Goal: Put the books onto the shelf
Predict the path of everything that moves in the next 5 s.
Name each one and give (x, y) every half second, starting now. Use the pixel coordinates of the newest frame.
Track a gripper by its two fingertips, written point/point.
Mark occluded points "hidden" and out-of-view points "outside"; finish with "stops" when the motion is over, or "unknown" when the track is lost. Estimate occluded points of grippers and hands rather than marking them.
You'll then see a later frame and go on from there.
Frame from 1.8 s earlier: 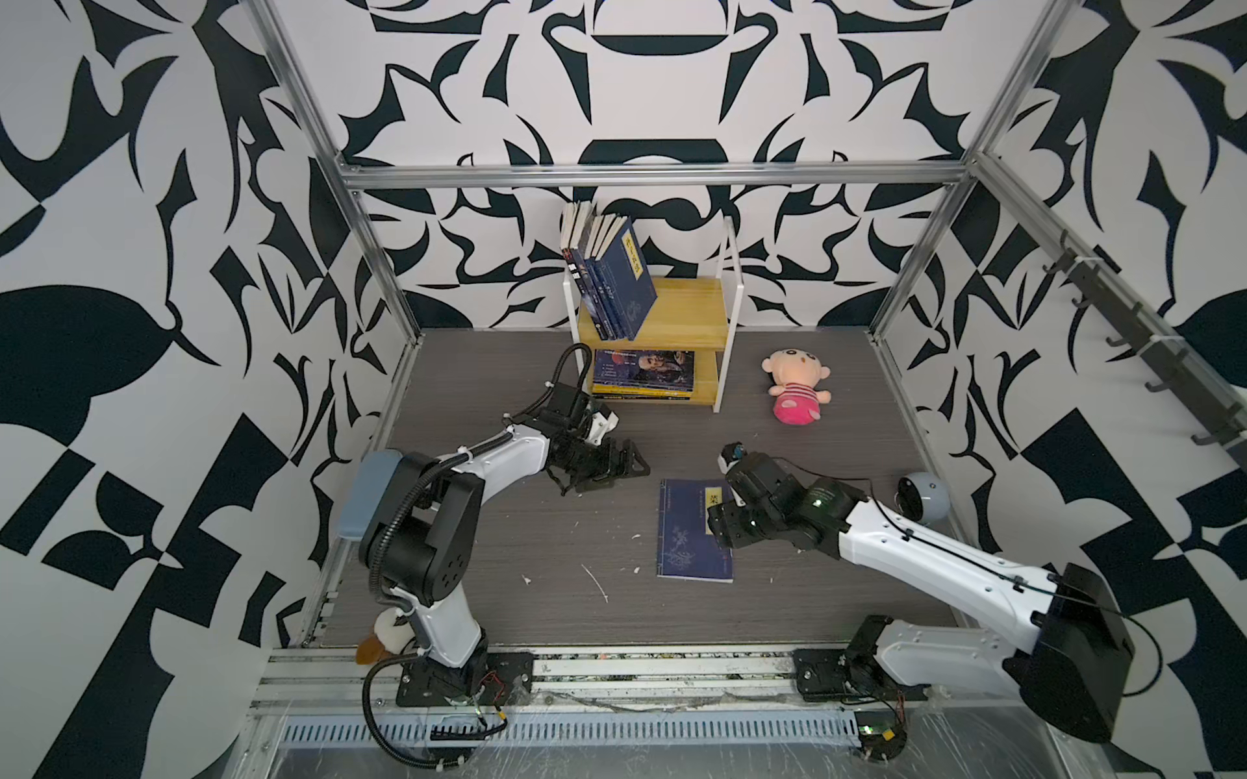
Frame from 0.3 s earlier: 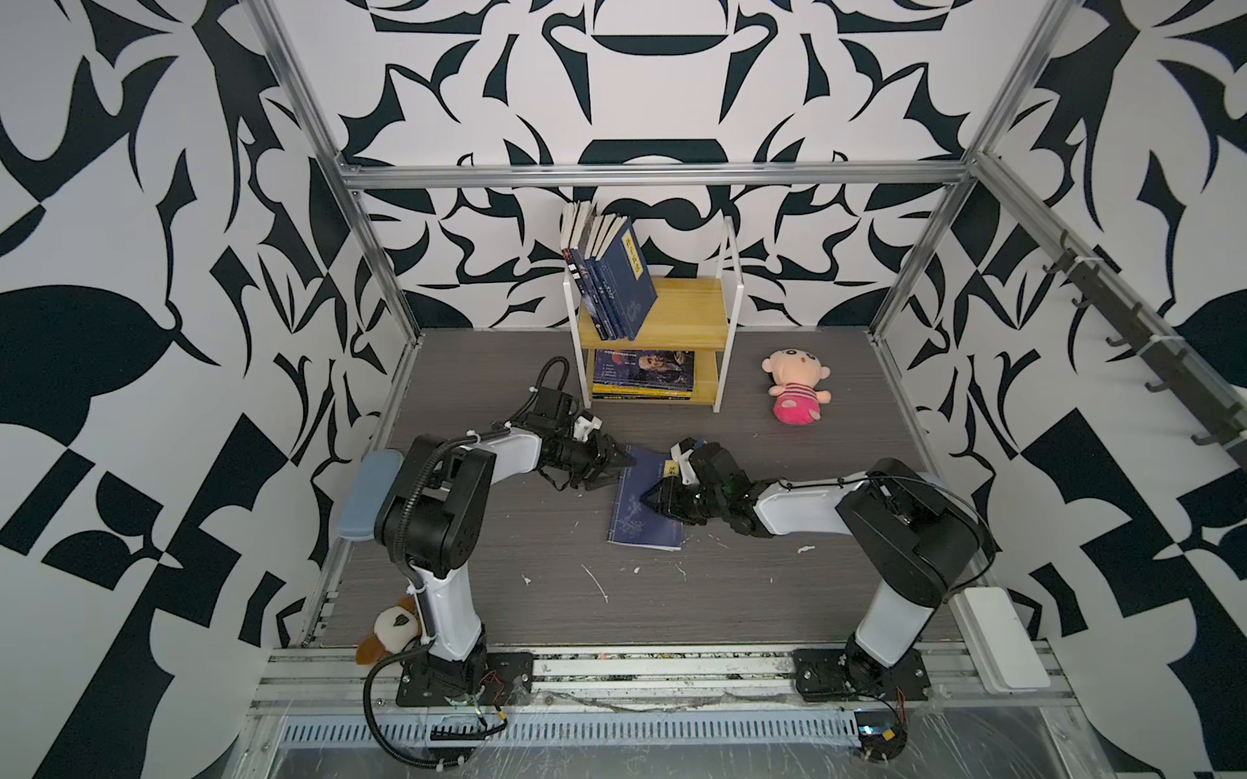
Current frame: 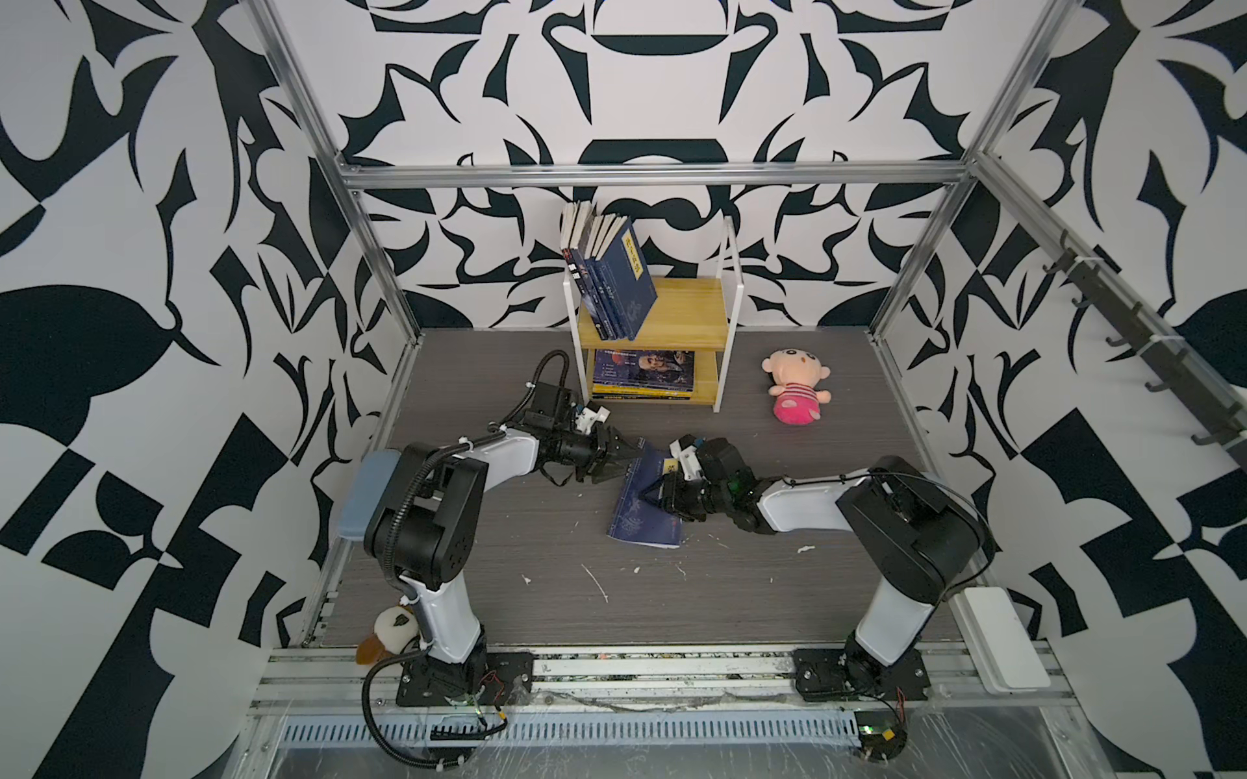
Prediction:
blue book with yellow label: (649, 495) (653, 493) (666, 405) (656, 337) (645, 269) (631, 277) stops
robot's left gripper: (634, 470)/(645, 455) (632, 471)/(633, 469) (642, 375)/(645, 376) (630, 255)/(634, 255) (617, 253)/(621, 251) (610, 262)/(614, 260) (601, 260)/(604, 258) (604, 257)/(608, 255) (599, 258)/(603, 255) (572, 247)/(607, 225) (597, 259)/(619, 241)
robot's right gripper: (640, 499)/(652, 504) (640, 497)/(651, 502) (674, 471)/(696, 470) (680, 398)/(719, 384) (603, 342)/(665, 314) (617, 283)/(677, 265) (605, 300)/(657, 280) (585, 324)/(627, 302) (611, 300)/(612, 300) (642, 307)/(643, 307) (641, 300)/(642, 299)

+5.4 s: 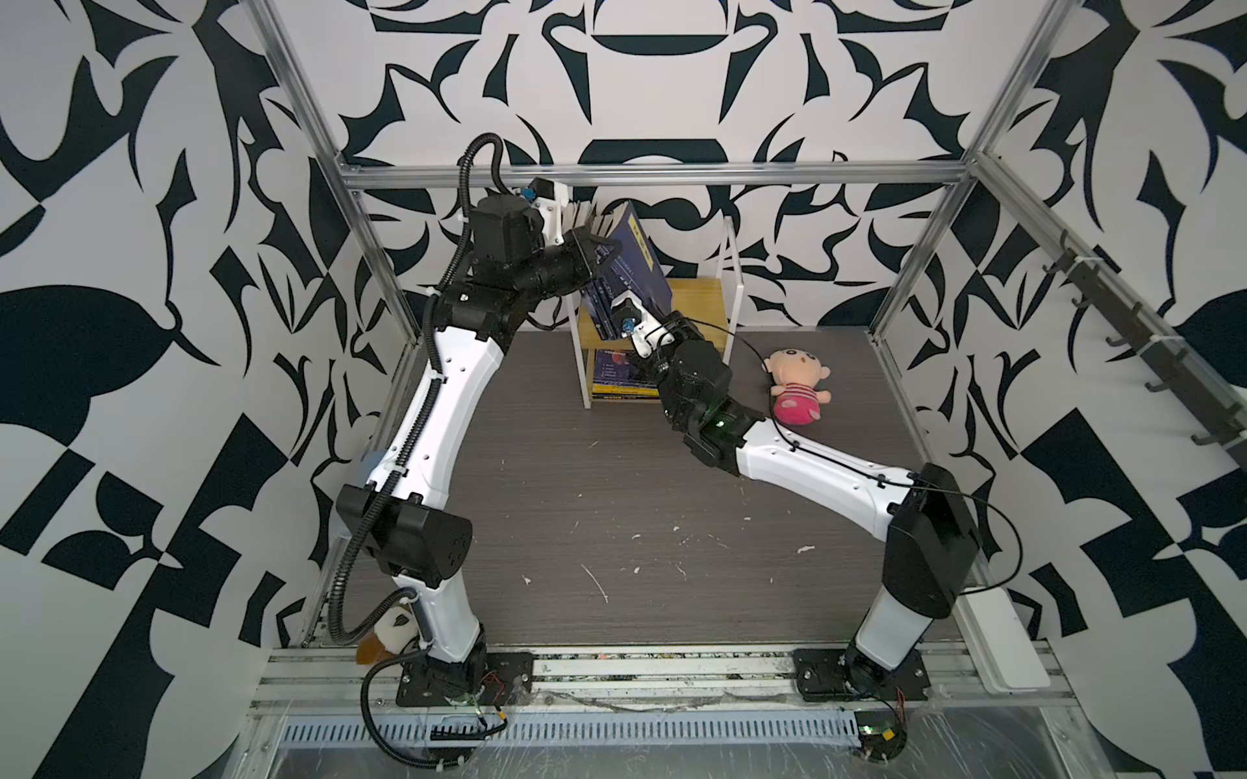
robot's left gripper: (620, 248)/(622, 247) (622, 240)/(626, 240) (616, 254)/(621, 254) (614, 258)/(619, 258) (611, 260)/(621, 260) (594, 245)/(625, 245) (457, 228)/(515, 225) (435, 392)/(487, 383) (460, 446)/(507, 440) (456, 454)/(503, 447) (450, 444)/(498, 436)
robot's right gripper: (646, 303)/(648, 302) (666, 335)/(673, 330) (674, 272)/(675, 272) (669, 310)/(669, 309) (651, 313)/(651, 313) (648, 311)/(648, 311) (657, 315)/(657, 315) (650, 334)/(659, 330) (744, 438)/(798, 424) (805, 467)/(857, 470) (799, 452)/(848, 457)

